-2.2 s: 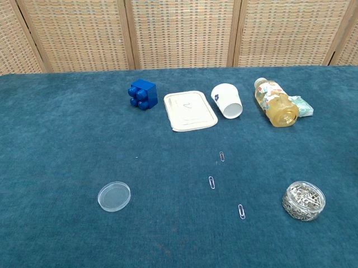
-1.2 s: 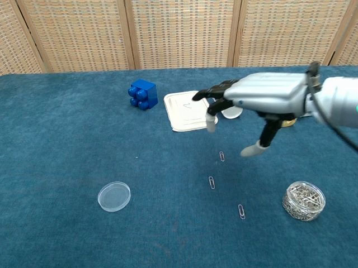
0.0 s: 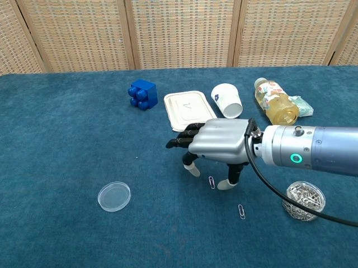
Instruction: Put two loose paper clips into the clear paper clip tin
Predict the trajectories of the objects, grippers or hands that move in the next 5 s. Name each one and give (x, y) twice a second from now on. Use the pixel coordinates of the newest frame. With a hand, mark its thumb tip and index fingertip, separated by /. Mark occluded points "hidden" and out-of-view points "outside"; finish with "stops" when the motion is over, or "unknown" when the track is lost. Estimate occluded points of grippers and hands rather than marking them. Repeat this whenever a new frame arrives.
silver paper clip: (211, 183) (211, 182) (209, 179) (210, 176) (213, 173) (233, 166) (270, 171) (306, 185) (306, 193) (304, 195) (302, 196)
five-fingered robot hand: (219, 187)/(198, 175) (213, 186)/(196, 178) (210, 184)/(200, 178) (210, 179)/(206, 179) (212, 176)/(209, 176) (232, 168)/(230, 168) (270, 173)/(267, 174) (307, 187)/(303, 187) (307, 194)/(303, 193) (306, 194)/(296, 190) (307, 193)/(287, 185)

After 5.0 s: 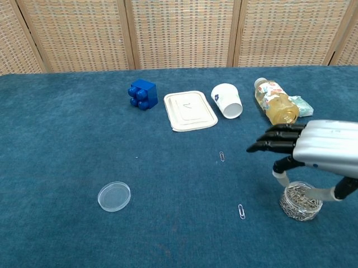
five-fingered robot hand: (307, 193)/(287, 185) (257, 146)/(243, 142) (213, 139)/(207, 142) (210, 145)/(206, 149) (221, 147)/(219, 151) (233, 147)/(235, 154) (226, 143)/(227, 150) (224, 151)/(216, 146) (228, 160)/(212, 141) (226, 161)/(218, 150) (226, 162)/(220, 154)

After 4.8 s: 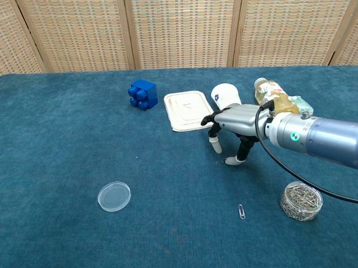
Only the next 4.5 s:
silver paper clip: (227, 160) (227, 160) (226, 159) (227, 157) (234, 151) (253, 157) (291, 173) (300, 185) (300, 195) (301, 199)
five-fingered robot hand: (226, 161)/(219, 152) (225, 164)/(220, 156) (224, 163)/(222, 159) (225, 161)/(224, 158) (230, 156)/(230, 153) (249, 162)/(249, 159) (288, 178)/(286, 176) (299, 190)/(295, 187) (303, 201)/(292, 192) (309, 194)/(288, 179)

